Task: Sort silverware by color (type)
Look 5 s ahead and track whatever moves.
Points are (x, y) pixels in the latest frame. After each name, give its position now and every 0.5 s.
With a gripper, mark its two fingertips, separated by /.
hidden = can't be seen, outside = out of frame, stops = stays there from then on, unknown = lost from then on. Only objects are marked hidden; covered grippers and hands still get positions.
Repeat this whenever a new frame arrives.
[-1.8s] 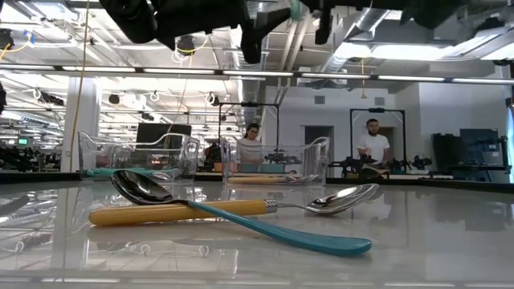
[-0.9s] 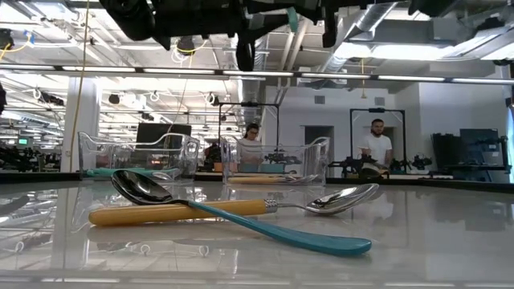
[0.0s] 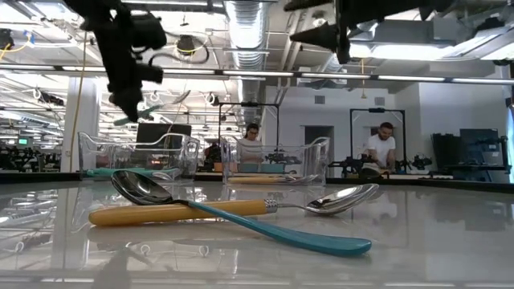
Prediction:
teal-green handled spoon: (153, 108) (133, 169) stops
blue handled spoon: (241, 218) (241, 218) (241, 218) (241, 218) (241, 218) (242, 219) (246, 223) (245, 214) (237, 161) (248, 116) (260, 71)
robot's left gripper: (134, 119)/(134, 121) (125, 125)/(120, 137) (143, 127)/(143, 124) (165, 27)/outside (185, 150)/(120, 149) (198, 173)/(128, 182) (186, 195)/(104, 200) (184, 216)/(130, 221) (202, 137)/(178, 137) (233, 65)/(222, 66) (235, 65)/(225, 67)
robot's right gripper: (287, 7)/(292, 36) outside/(290, 28) outside/(290, 28) (292, 10)/(295, 41) (311, 26)/(308, 57) (324, 9)/(314, 46) (326, 10)/(316, 47) (328, 8)/(318, 47) outside/(341, 9) outside/(345, 32) (292, 4)/(309, 52)

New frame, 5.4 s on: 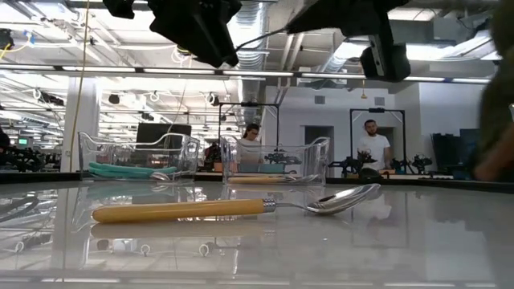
blue handled spoon: (269, 35) (373, 42) hidden hidden hidden hidden hidden hidden hidden hidden hidden
yellow handled spoon: (237, 206) (237, 206) (237, 206) (237, 206) (237, 206) (237, 206) (236, 207) (235, 208) (212, 163) (231, 105) (266, 124)
robot's left gripper: (232, 67)/(221, 68) (231, 47)/(206, 42) (229, 53)/(236, 40) (229, 53)/(234, 41) (228, 60)/(220, 44) (252, 131)/(247, 116) (256, 204)/(287, 218) (251, 221)/(254, 226) (213, 167)/(212, 168) (247, 91)/(247, 90) (271, 124)/(271, 124)
robot's right gripper: (292, 28)/(293, 31) (451, 13)/(452, 14) outside outside outside outside outside outside outside outside/(445, 18) (383, 27)/(387, 45)

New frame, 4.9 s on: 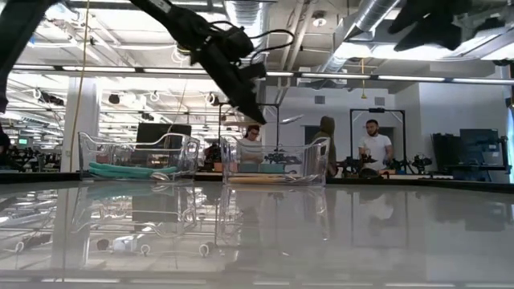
yellow handled spoon: (262, 122) (272, 156) (273, 176) stops
robot's left gripper: (264, 122)/(265, 122) (273, 123)/(275, 124) (242, 58)/(243, 50) (166, 17)/(161, 3) (127, 24)/(127, 22) (134, 52)/(134, 52) (141, 76)/(141, 76) (144, 88)/(144, 88) stops
robot's right gripper: (390, 32)/(395, 50) (364, 3)/(362, 23) outside/(356, 20) outside (373, 48)/(373, 48) (384, 75)/(384, 75) (387, 90)/(386, 92) (387, 108)/(386, 108) (392, 119)/(389, 120) stops

